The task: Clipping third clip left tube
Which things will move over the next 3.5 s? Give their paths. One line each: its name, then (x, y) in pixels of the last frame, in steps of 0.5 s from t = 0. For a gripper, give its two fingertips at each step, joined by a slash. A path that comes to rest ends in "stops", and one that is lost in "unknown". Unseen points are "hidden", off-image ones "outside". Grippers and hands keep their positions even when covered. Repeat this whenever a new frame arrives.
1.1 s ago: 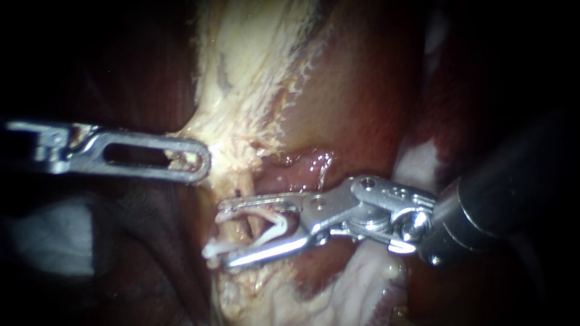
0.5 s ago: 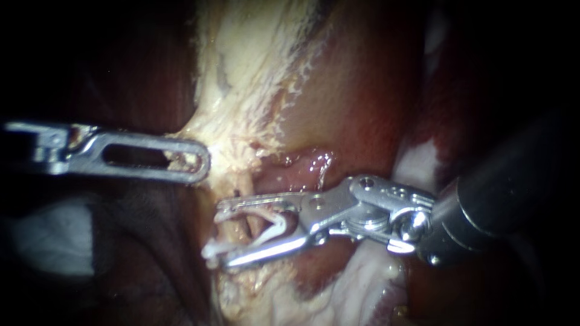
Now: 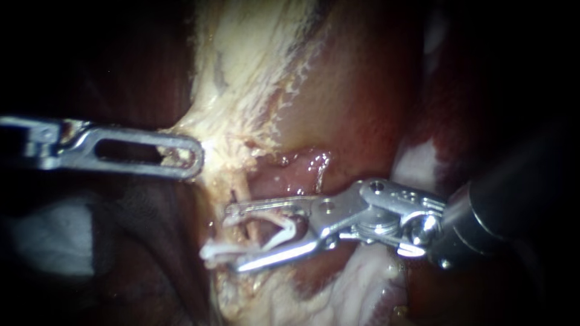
white surgical clip: (252, 236) (248, 237) (245, 237) (240, 239) (232, 244) (225, 249) (217, 248) (230, 239)
right gripper: (226, 211)/(233, 269) (224, 211)/(227, 268) (223, 210)/(222, 266) (217, 214)/(214, 269) (204, 222)/(205, 279) (190, 231)/(195, 289) (166, 225)/(172, 278) (168, 201)/(170, 249)

